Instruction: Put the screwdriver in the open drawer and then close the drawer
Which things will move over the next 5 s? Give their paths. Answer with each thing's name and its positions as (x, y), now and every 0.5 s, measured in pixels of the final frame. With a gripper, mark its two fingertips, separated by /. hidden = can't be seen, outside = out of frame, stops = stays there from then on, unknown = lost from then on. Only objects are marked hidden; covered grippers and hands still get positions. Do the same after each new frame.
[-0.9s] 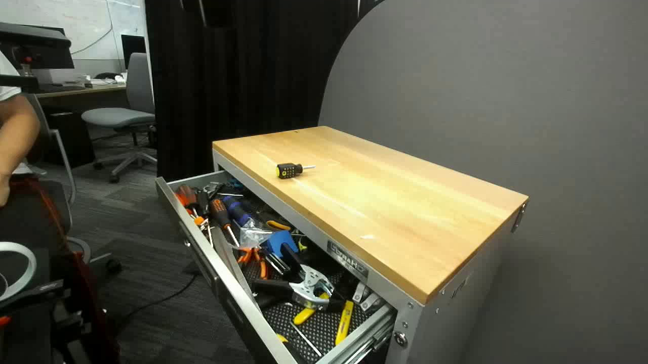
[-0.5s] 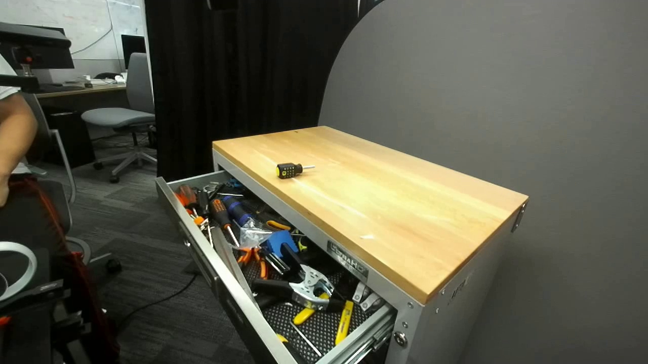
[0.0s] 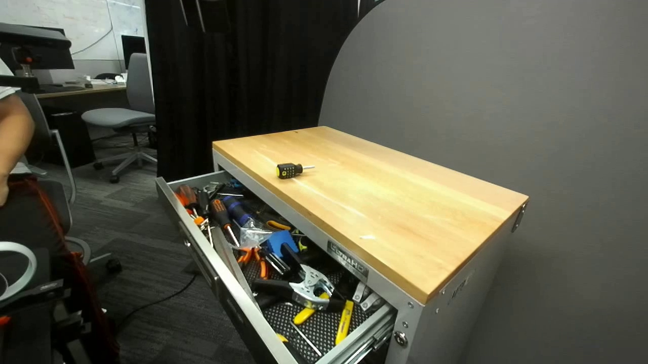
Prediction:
stubby black and yellow screwdriver: (293, 170) (293, 170) (293, 170) (293, 171) (293, 173) (294, 175) (267, 190) (247, 217) (240, 250) stops
gripper: (219, 32)/(200, 29) (223, 79)/(206, 80) (275, 129)/(255, 124) (291, 164)/(272, 155) (296, 172)/(283, 165) (299, 180)/(294, 176) (276, 193)/(269, 189) (243, 214)/(233, 206) (201, 264)/(178, 244) (173, 294)/(162, 283) (199, 271)/(199, 271)

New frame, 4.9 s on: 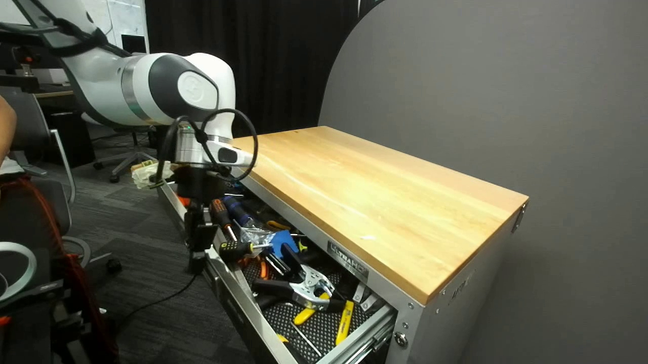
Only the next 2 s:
stubby black and yellow screwdriver: (241, 250) (261, 240) (272, 235) hidden hidden
wide metal tool drawer: (269, 269) (279, 266) (290, 263) (298, 259) (301, 258)
gripper: (197, 272)/(197, 272) (219, 260)/(219, 260) (248, 243)/(248, 243) (262, 228)/(262, 228) (268, 213)/(262, 208)

